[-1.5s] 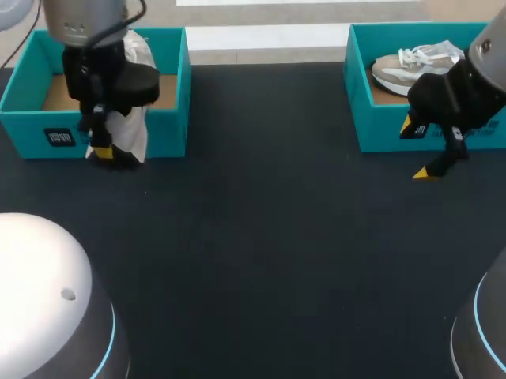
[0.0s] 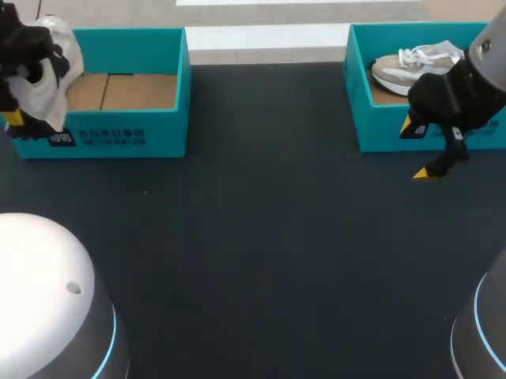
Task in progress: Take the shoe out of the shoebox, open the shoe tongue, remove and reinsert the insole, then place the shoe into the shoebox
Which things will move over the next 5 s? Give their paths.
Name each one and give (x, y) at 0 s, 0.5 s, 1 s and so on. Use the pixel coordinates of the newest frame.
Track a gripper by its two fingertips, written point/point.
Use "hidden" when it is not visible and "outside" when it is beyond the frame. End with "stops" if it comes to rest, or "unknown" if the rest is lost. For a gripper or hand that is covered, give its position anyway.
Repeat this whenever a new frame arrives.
white sneaker with black logo: (43, 77) (23, 62) (3, 47) (16, 43) (30, 38) (46, 35) (61, 42) (65, 51) (63, 59) (64, 61) (71, 67)
robot's left gripper: (22, 122)/(18, 127) outside outside (2, 70)/outside (9, 70)/(6, 73) outside outside outside outside outside (1, 65)/outside

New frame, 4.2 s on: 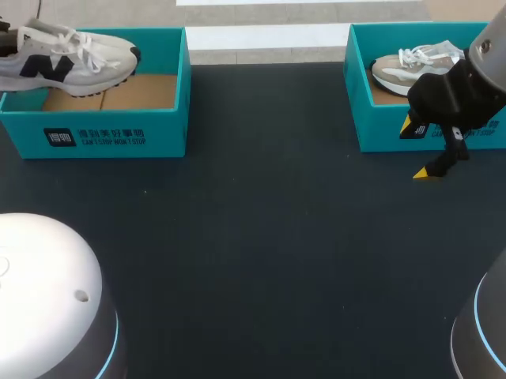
white sneaker with black logo: (62, 61) (65, 61) (76, 71) (82, 82) (91, 91) (100, 100) (105, 103) stops
robot's left gripper: outside outside (8, 70)/(1, 69) (17, 85)/(11, 84) (30, 94)/(24, 92) (40, 108)/(34, 107) (47, 117)/(38, 116) (62, 110)/(27, 105) (51, 83)/(12, 82) (41, 69)/(1, 69) (41, 69)/(1, 69)
robot's right gripper: (417, 179)/(405, 140) (417, 179)/(405, 140) (417, 179)/(405, 140) (417, 179)/(405, 140) (417, 179)/(405, 140) (417, 179)/(405, 140) (417, 179)/(405, 140) (417, 179)/(405, 140) (417, 179)/(405, 140) (408, 153)/(409, 116) (395, 93)/(415, 69)

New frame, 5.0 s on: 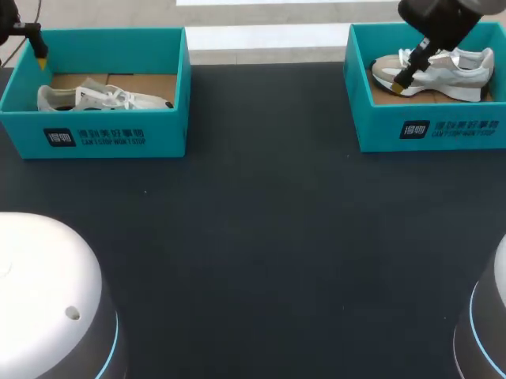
robot's right gripper: (395, 93)/(415, 69) (389, 81)/(425, 69) (409, 46)/(449, 46) (430, 56)/(471, 58) (427, 55)/(468, 56) (453, 39)/(493, 40) (467, 36)/(504, 39) (469, 36)/outside (485, 44)/outside (483, 51)/(500, 54) (481, 61)/(495, 63)

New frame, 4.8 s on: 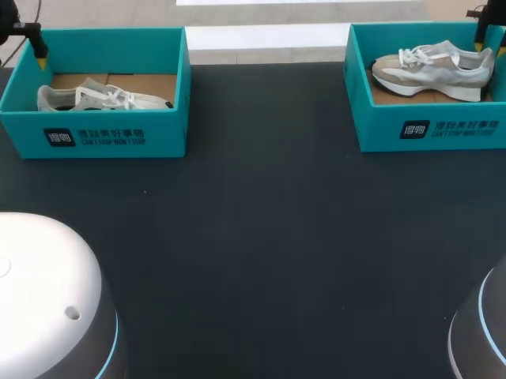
beige and white sneaker: (434, 72) (434, 72) (434, 71) (435, 69) (442, 58) (458, 28) (464, 9) (464, 11) (454, 34) (439, 67) (432, 81)
robot's right gripper: (480, 56)/(496, 58) (483, 65)/(495, 66) (482, 72)/(495, 74) (489, 76)/(494, 76) (497, 63)/(502, 63) outside outside outside outside outside outside

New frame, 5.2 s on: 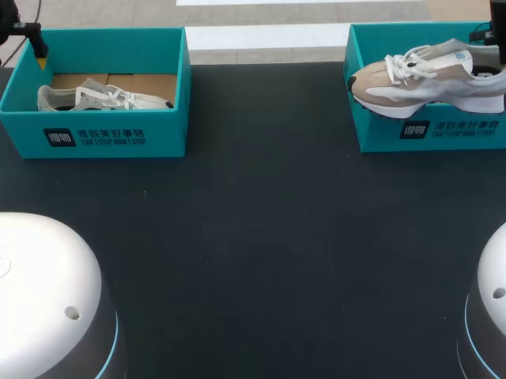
beige and white sneaker: (431, 81) (387, 128) (343, 175) (303, 176) (296, 185) (279, 216) (264, 241) stops
robot's right gripper: outside (468, 118)/(474, 118) (421, 165)/(427, 164) (382, 170)/(387, 169) (375, 178)/(380, 178) (355, 213)/(360, 212) (337, 237)/(342, 237) (330, 241)/(343, 240) (306, 223)/(351, 213) (303, 224)/(342, 197) (306, 218)/(327, 178)

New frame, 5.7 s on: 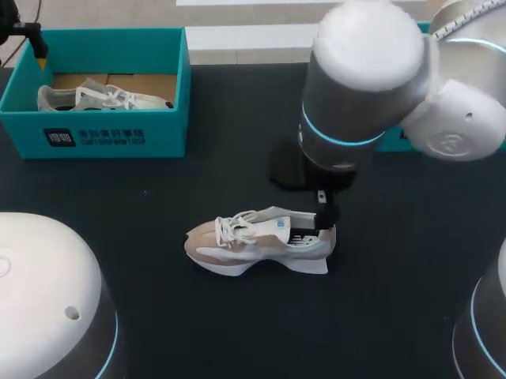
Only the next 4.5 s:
robot's right gripper: (319, 226)/(314, 181) (342, 211)/(335, 172) (359, 220)/(356, 185) (363, 235)/(356, 197) (364, 238)/(356, 200) (365, 237)/(360, 199) (354, 258)/(354, 222) (332, 267)/(334, 230) (318, 266)/(317, 230) (307, 270)/(307, 235)

